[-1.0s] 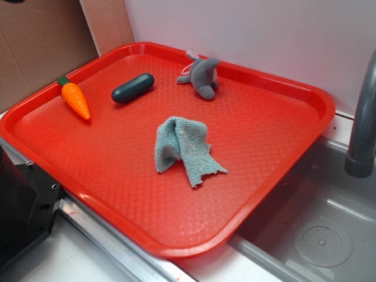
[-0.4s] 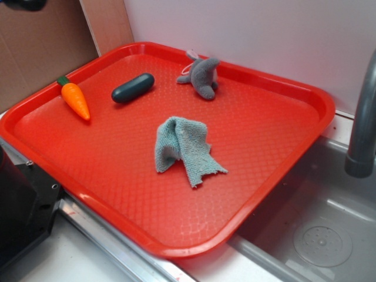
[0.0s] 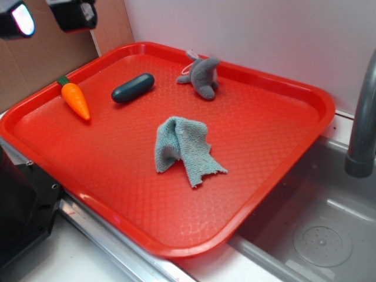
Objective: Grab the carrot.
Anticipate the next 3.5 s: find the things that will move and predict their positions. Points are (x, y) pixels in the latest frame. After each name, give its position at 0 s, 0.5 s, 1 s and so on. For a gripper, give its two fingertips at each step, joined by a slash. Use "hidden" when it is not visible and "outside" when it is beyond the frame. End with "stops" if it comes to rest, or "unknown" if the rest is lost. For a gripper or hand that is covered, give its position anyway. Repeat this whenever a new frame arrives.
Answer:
orange toy carrot: (75, 99) (75, 99) (75, 99) (75, 99) (77, 99) (83, 95) (93, 76) (102, 56)
robot's right gripper: (29, 35)/(78, 28) (43, 70)/(90, 55) (52, 92)/(93, 77) (50, 104)/(88, 90) (68, 111)/(97, 98) (73, 112)/(97, 101) (86, 92)/(114, 87) (100, 60)/(129, 59)

